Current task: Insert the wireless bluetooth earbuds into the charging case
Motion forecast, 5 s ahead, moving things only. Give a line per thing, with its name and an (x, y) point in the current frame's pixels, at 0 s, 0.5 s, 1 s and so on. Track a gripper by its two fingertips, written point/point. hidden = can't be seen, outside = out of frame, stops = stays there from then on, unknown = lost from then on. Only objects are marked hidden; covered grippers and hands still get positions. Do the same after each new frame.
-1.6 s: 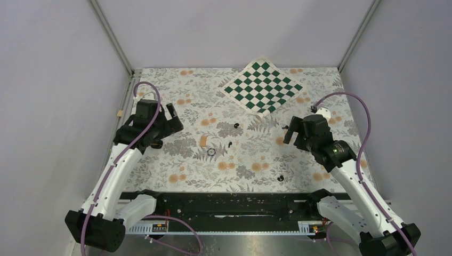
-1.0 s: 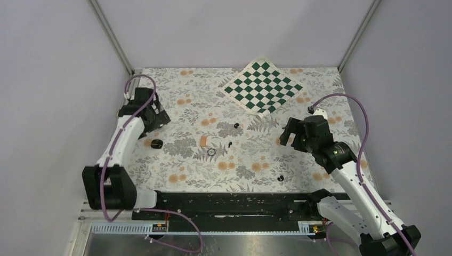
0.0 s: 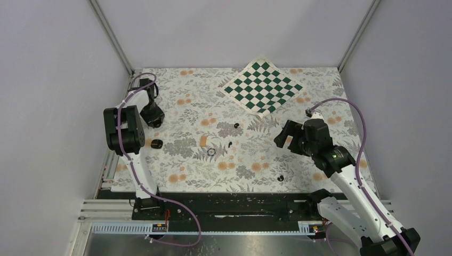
black oval charging case: (157, 122) (200, 128) (229, 133) (238, 140) (246, 146) (245, 145) (244, 144) (246, 141) stops
robot's left gripper: (154, 126)/(160, 123) (172, 122)/(179, 119) (234, 138)/(241, 138) (243, 146)/(250, 147) (243, 147)/(250, 148) (241, 146)/(249, 148) (238, 145)/(247, 148) (227, 140)/(246, 149) (214, 132)/(225, 133) (236, 138)/(241, 139) (242, 136)/(245, 136)
robot's right gripper: (275, 139)/(293, 145) (273, 139)/(290, 146) (266, 140)/(275, 147) (257, 130)/(263, 137) (251, 133)/(256, 139) (246, 137)/(249, 142) (244, 138)/(246, 141) (244, 138)/(246, 140) (250, 137)/(252, 138) (248, 132)/(248, 133) (247, 132)/(247, 132)

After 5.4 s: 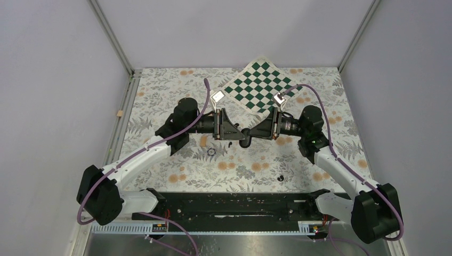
black oval charging case: (245, 138) (245, 137) (246, 136) (246, 133) (245, 131) (242, 130) (242, 130) (240, 128) (240, 127) (241, 128) (251, 135)
robot's left gripper: (243, 137)/(245, 137) (244, 136)/(245, 135) (244, 135)/(245, 134) (244, 131)/(245, 131) (242, 131)/(244, 130) (240, 130)/(241, 129) (240, 130)/(241, 129) (239, 128)/(241, 127) (238, 127)/(239, 126) (229, 124)/(234, 122) (219, 127)/(229, 126)
robot's right gripper: (247, 133)/(247, 133) (247, 131)/(247, 132) (248, 131)/(248, 133) (248, 133)/(248, 134) (248, 132)/(248, 134) (248, 134)/(249, 137) (243, 129)/(243, 132) (241, 128)/(241, 129) (241, 126)/(240, 127) (241, 127)/(240, 129) (248, 135)/(250, 137)

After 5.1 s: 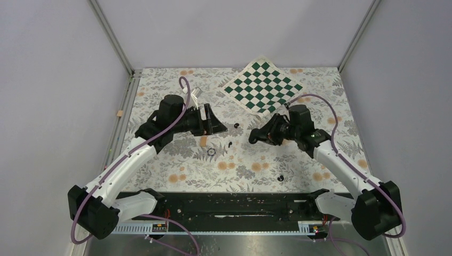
black oval charging case: (254, 136) (272, 167) (272, 166) (270, 163) (268, 163) (263, 160) hidden (254, 148) (254, 148) hidden hidden
robot's left gripper: (215, 129)/(227, 128) (207, 133)/(221, 131) (207, 135)/(220, 134) (206, 138)/(220, 136) (206, 138)/(220, 136) (206, 138)/(220, 136) (206, 137)/(219, 136) (206, 137)/(219, 135) (203, 140)/(217, 139) (203, 140)/(217, 138) (197, 141)/(212, 138)
robot's right gripper: (254, 135)/(256, 137) (272, 166)/(274, 169) (261, 156)/(270, 166) (263, 152)/(275, 156) (263, 162)/(279, 167) (241, 159)/(255, 165) (256, 161)/(274, 165) (241, 151)/(256, 157) (251, 149)/(262, 147) (258, 153)/(264, 142) (255, 153)/(259, 142)

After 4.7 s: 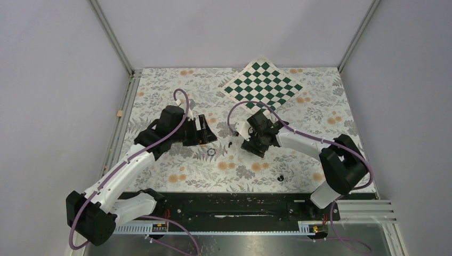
black stemmed earbud: (230, 144) (230, 144) (221, 145) (217, 146) (217, 146) (217, 146) (217, 146) (217, 146) hidden hidden hidden
robot's left gripper: (202, 140)/(216, 138) (196, 140)/(210, 137) (196, 141)/(209, 136) (194, 139)/(207, 133) (192, 140)/(205, 135) (193, 143)/(205, 137) (197, 149)/(209, 143) (217, 157)/(227, 155) (219, 157)/(228, 155) (224, 148)/(230, 146) (225, 147)/(228, 146)
robot's right gripper: (257, 153)/(261, 142) (254, 150)/(257, 142) (248, 138)/(248, 136) (239, 133)/(247, 132) (232, 142)/(244, 145) (229, 144)/(239, 146) (232, 146)/(240, 148) (233, 154)/(239, 158) (225, 143)/(229, 150) (224, 142)/(228, 149) (224, 139)/(230, 151)

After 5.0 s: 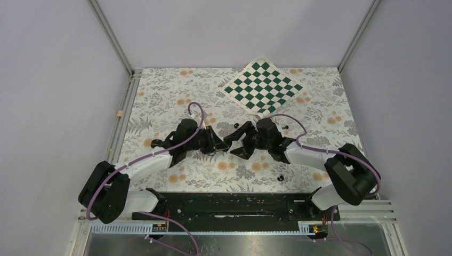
black oval charging case: (225, 146) (230, 132) (231, 129) (232, 125) (232, 125) (231, 136) (231, 139) (231, 139) (230, 138) (229, 136) (227, 132)
robot's left gripper: (225, 147)/(228, 146) (229, 136)/(231, 134) (232, 129)/(233, 127) (232, 128)/(233, 126) (228, 131)/(233, 124) (220, 134)/(224, 132) (228, 140)/(230, 139) (231, 140)/(232, 139) (229, 139)/(230, 138) (228, 138)/(228, 136) (226, 135)/(226, 134)
robot's right gripper: (225, 138)/(231, 150) (244, 129)/(246, 136) (239, 122)/(239, 126) (233, 122)/(233, 124) (232, 123)/(232, 124) (232, 136)/(232, 137) (232, 136)/(231, 137) (232, 136)/(231, 137) (231, 136)/(230, 137) (231, 134)/(230, 135) (233, 133)/(232, 134)

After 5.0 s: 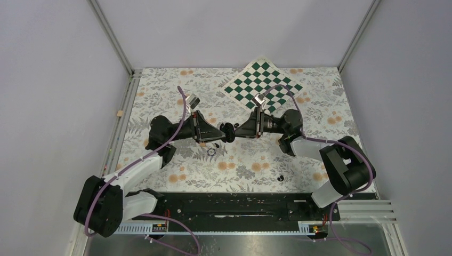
black oval charging case: (227, 132) (224, 137) (221, 142) (222, 145) (224, 146) stops
black rounded earbud: (280, 178) (280, 178) (280, 178) (280, 178) (280, 178) (276, 175) (268, 171) stops
robot's left gripper: (226, 135)/(226, 134) (224, 135)/(225, 134) (220, 145)/(222, 144) (220, 146)/(223, 145) (223, 149)/(225, 148) stops
robot's right gripper: (233, 133)/(232, 134) (239, 130)/(248, 132) (272, 148)/(288, 154) (284, 181)/(292, 186) (279, 177)/(285, 181) (274, 173)/(278, 176) (268, 166)/(273, 169) (265, 167)/(271, 169) (263, 169)/(269, 171) (266, 170)/(272, 172) (270, 170)/(275, 171)

